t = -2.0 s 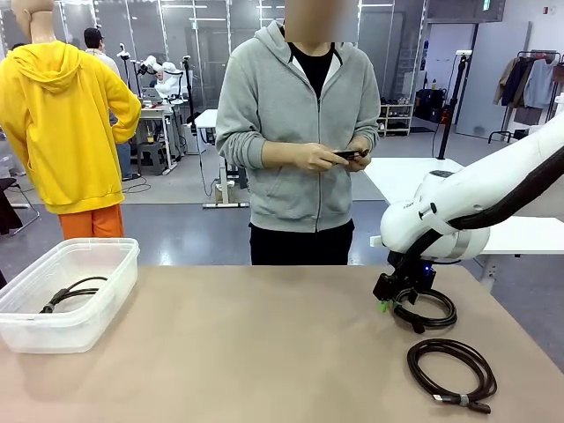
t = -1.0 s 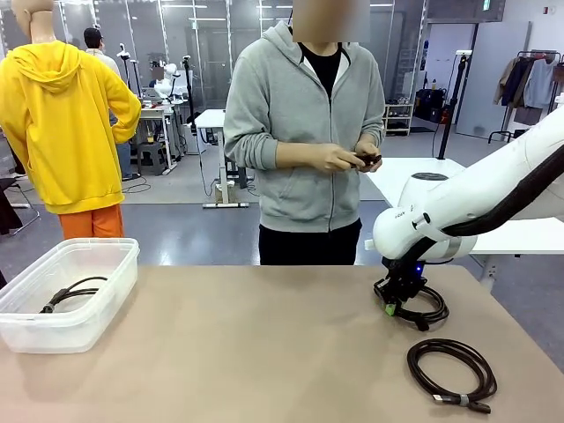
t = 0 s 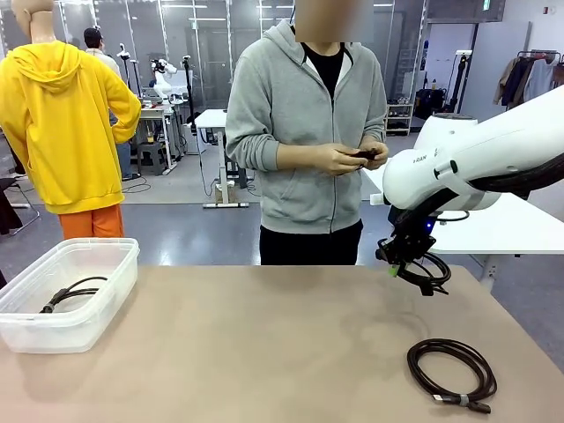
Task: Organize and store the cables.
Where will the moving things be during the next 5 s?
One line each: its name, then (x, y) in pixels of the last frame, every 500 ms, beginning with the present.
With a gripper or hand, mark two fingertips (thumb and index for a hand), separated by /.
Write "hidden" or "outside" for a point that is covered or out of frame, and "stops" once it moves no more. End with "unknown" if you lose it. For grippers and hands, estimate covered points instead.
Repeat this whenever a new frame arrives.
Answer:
coiled black power cable: (420, 271) (420, 277) (362, 281) (317, 297) (286, 313) (272, 321) stops
thin coiled black cable: (359, 160) (363, 159) hidden (356, 146) (354, 149) (354, 149) hidden hidden (403, 170) (414, 165) (418, 170)
small gray cable strap: (442, 222) (442, 222) (442, 222) (442, 222) (442, 222) (442, 222) (442, 222) (442, 222) hidden (440, 218) (426, 196)
hand on the left: (360, 152)/(368, 161) (359, 152)/(369, 160) outside (360, 129)/(368, 139) (358, 128)/(362, 136) (360, 128)/(361, 135) outside outside (402, 190)/(409, 195) (432, 216)/(439, 216) (425, 192)/(429, 197)
hand on the right: (375, 150)/(369, 159) (382, 151)/(375, 159) outside (366, 128)/(361, 134) (365, 127)/(361, 133) (366, 125)/(362, 133) outside outside (415, 150)/(411, 158) (423, 147)/(420, 155) (431, 152)/(426, 161)
robot's right gripper: (401, 273)/(394, 274) (398, 277)/(392, 278) (342, 283)/(335, 284) (288, 300)/(280, 301) (256, 320)/(248, 322) (258, 322)/(231, 328) (263, 300)/(233, 306) (332, 267)/(302, 274) (418, 268)/(399, 283) (495, 269)/(484, 287) (516, 271)/(505, 289)

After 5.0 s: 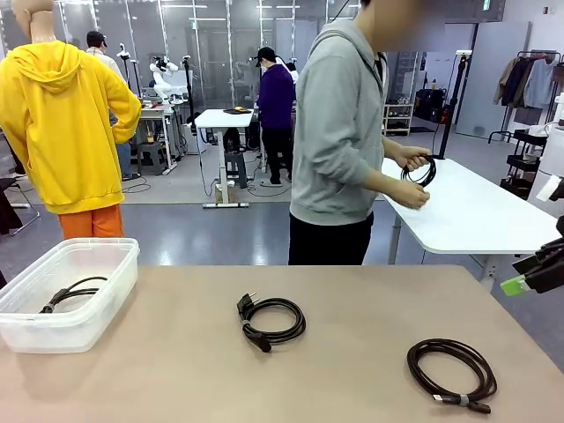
thin coiled black cable: (418, 170) (414, 162) (383, 160) (357, 161) (331, 163) (311, 163) (302, 163) (318, 161) (331, 157) (342, 160) (350, 160)
small gray cable strap: (426, 196) (405, 144) (380, 141) (349, 146) (317, 152) (301, 153) (300, 150) (319, 146) (334, 140) (340, 141) (345, 139)
hand on the left: (425, 192)/(429, 197) (403, 138)/(408, 145) (377, 135)/(383, 141) (347, 141)/(351, 148) (317, 146)/(319, 155) (299, 148)/(302, 157) (296, 148)/(300, 156) (318, 142)/(320, 150) (332, 135)/(334, 142) (337, 137)/(337, 145) (344, 135)/(342, 144)
hand on the right: (431, 152)/(426, 161) (425, 138)/(419, 148) (393, 137)/(385, 145) (363, 140)/(355, 148) (333, 143)/(326, 151) (316, 142)/(310, 152) (316, 140)/(310, 150) (335, 138)/(328, 147) (346, 135)/(340, 144) (348, 135)/(346, 145) (352, 134)/(351, 144)
robot's left gripper: outside outside (135, 276)/(130, 259) (241, 283)/(229, 263) (248, 275)/(233, 255) (232, 264)/(200, 252) (271, 274)/(232, 271) (264, 275)/(226, 271) (257, 302)/(218, 308) (261, 325)/(222, 334) (251, 332)/(241, 334)

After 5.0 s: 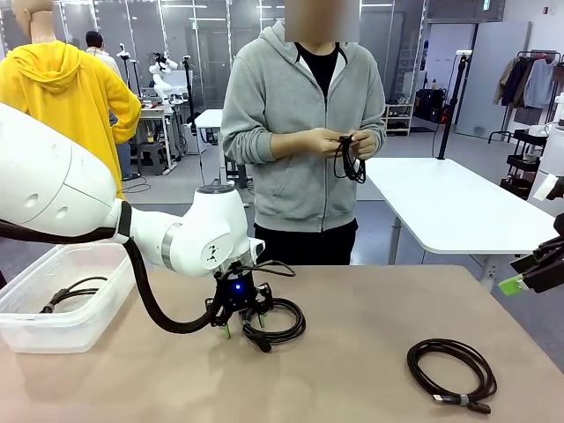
coiled black power cable: (271, 322) (271, 322) (273, 321) (267, 286) (257, 275) (242, 267) (166, 224) (60, 224) (60, 248) (66, 267) (70, 276)
thin coiled black cable: (350, 160) (351, 162) (346, 160) (342, 160) (341, 156) (339, 152) (339, 152) (336, 149) (339, 150) stops
hand on the left: (344, 135)/(342, 144) (347, 138)/(343, 147) (346, 139)/(353, 134) (345, 140)/(356, 134) (345, 141)/(354, 136) (343, 136)/(351, 131) (341, 135)/(350, 130) (340, 133)/(348, 128) (339, 131)/(346, 128) (336, 128)/(343, 129) (335, 132)/(341, 131)
hand on the right: (352, 134)/(351, 144) (354, 137)/(352, 147) (358, 136)/(355, 145) (357, 133)/(353, 143) (356, 128)/(352, 140) (355, 126)/(350, 137) (352, 125)/(348, 135) (350, 124)/(347, 133) (349, 125)/(346, 135) (346, 125)/(343, 134) (344, 128)/(340, 139)
robot's left gripper: (251, 332)/(241, 334) (248, 329)/(247, 329) (252, 326)/(244, 328) (247, 274)/(239, 276) (235, 268)/(226, 268) (239, 260)/(230, 260) (162, 210)/(155, 209) (24, 214)/(16, 215) (43, 243)/(36, 245) (46, 262)/(39, 263) (57, 262)/(36, 265)

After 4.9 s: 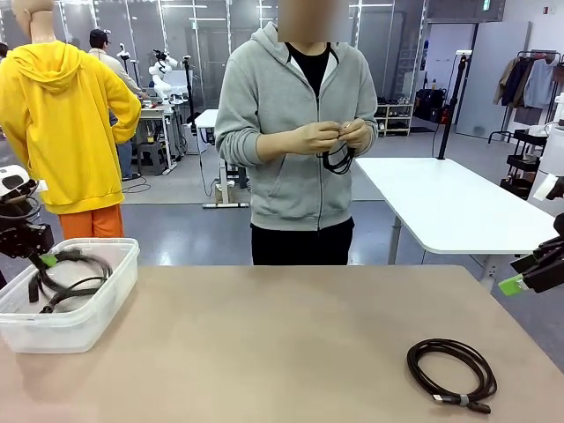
coiled black power cable: (70, 274) (67, 282) (63, 290) (60, 298) stops
thin coiled black cable: (337, 153) (338, 157) (338, 161) (339, 165) (360, 179) (376, 195) (367, 217) (358, 251) (362, 289) (365, 307) (365, 307)
small gray cable strap: (341, 132) (340, 143) (340, 154) (339, 165) (356, 179) (369, 193) (358, 215) (342, 256) (340, 292) (341, 302) (341, 302)
hand on the left: (335, 130)/(341, 129) (335, 139)/(340, 142) (334, 147)/(338, 155) (334, 155)/(337, 167) (353, 171)/(353, 183) (367, 186)/(365, 198) (341, 209)/(336, 222) (274, 244)/(270, 255) (234, 259)/(229, 267) (234, 263)/(227, 274) (256, 267)/(249, 278)
hand on the right: (344, 126)/(340, 137) (344, 138)/(339, 149) (344, 150)/(338, 162) (345, 161)/(337, 174) (370, 175)/(361, 187) (388, 191)/(380, 203) (376, 217)/(378, 228) (372, 249)/(382, 255) (376, 273)/(386, 279) (375, 266)/(383, 279) (355, 227)/(358, 234)
robot's left gripper: (55, 263)/(38, 266) (60, 253)/(27, 257) (61, 250)/(26, 255) (61, 251)/(26, 256) (61, 251)/(26, 256) (61, 237)/(29, 238) (2, 266)/outside outside stops
robot's right gripper: (514, 270)/(503, 289) (514, 270)/(503, 289) (514, 270)/(503, 289) (514, 270)/(503, 289) (514, 270)/(503, 289) (513, 271)/(504, 291) (487, 300)/(501, 336) (460, 328)/(476, 365) (447, 351)/(457, 387) (452, 373)/(466, 409) (462, 378)/(478, 415)

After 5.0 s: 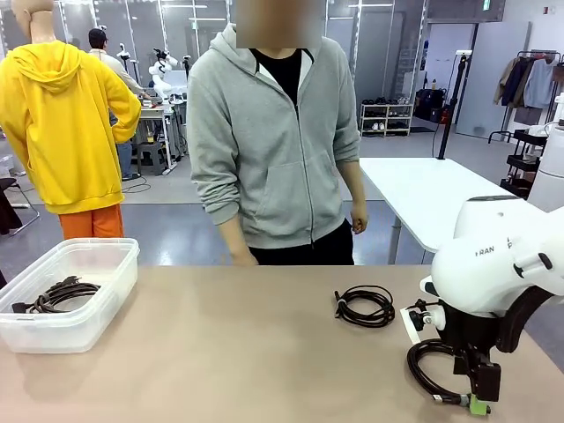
coiled black USB extension cable: (452, 375) (452, 375) (457, 373) (460, 349) (458, 310) (382, 292) (312, 305) (277, 337) (256, 356) stops
hand on the left: (256, 267)/(249, 278) (259, 264)/(253, 276) (262, 251)/(258, 258) (262, 242)/(258, 246) (255, 245)/(251, 250) (227, 249)/(224, 256) (217, 251)/(214, 258) (227, 252)/(223, 258) (235, 252)/(231, 258) (241, 252)/(237, 259) (239, 252)/(236, 259)
hand on the right: (355, 227)/(358, 234) (356, 256)/(360, 263) (360, 254)/(362, 261) (358, 253)/(359, 261) (342, 249)/(342, 256) (320, 237)/(320, 245) (314, 233)/(314, 243) (320, 237)/(320, 248) (323, 240)/(323, 250) outside outside
robot's left gripper: outside outside outside outside outside outside outside outside outside outside (88, 321)/(109, 292)
robot's right gripper: (462, 378)/(478, 415) (467, 407)/(472, 420) (467, 407)/(467, 408) (464, 389)/(466, 395) (468, 326)/(470, 333) (384, 312)/(386, 319) (275, 336)/(275, 343) (256, 368)/(256, 378) (257, 347)/(257, 384) (278, 311)/(273, 347) (382, 268)/(379, 302)

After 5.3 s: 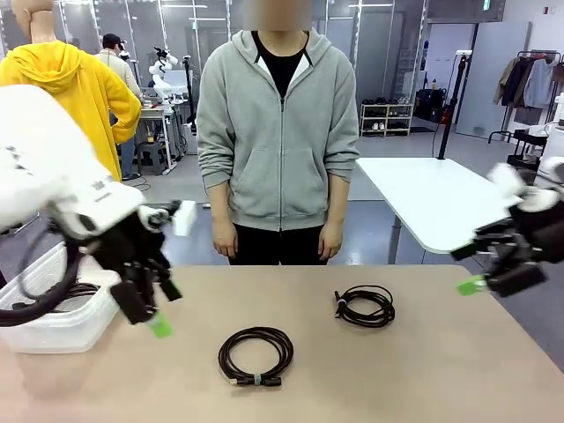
coiled black USB extension cable: (256, 356) (256, 356) (256, 356) (256, 356) (256, 356) (256, 356) (256, 352) (257, 333) (258, 314) (259, 299) (259, 300)
robot's left gripper: (162, 332)/(175, 298) (231, 353)/(240, 313) (243, 365)/(248, 325) (243, 373)/(249, 333) (257, 392)/(256, 350) (260, 396)/(259, 356) (259, 383)/(259, 381) (260, 383)/(260, 380) (257, 366)/(257, 360) (257, 325)/(258, 320) (256, 330)/(257, 324)
robot's right gripper: (455, 258)/(459, 289) (539, 262)/(562, 295) outside stops

